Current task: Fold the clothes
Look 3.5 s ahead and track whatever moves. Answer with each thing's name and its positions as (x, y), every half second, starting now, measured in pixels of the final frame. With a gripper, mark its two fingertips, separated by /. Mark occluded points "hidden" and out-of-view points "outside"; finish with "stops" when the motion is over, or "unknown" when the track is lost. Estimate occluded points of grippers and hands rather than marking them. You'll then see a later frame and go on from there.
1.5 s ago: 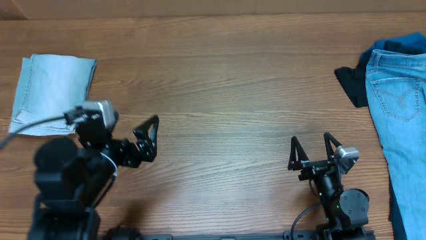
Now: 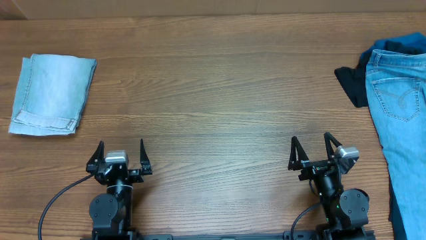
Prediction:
robot's right gripper: (293, 137)/(325, 133) (293, 137)/(325, 133) (293, 137)/(325, 133) (297, 136)/(335, 132) stops

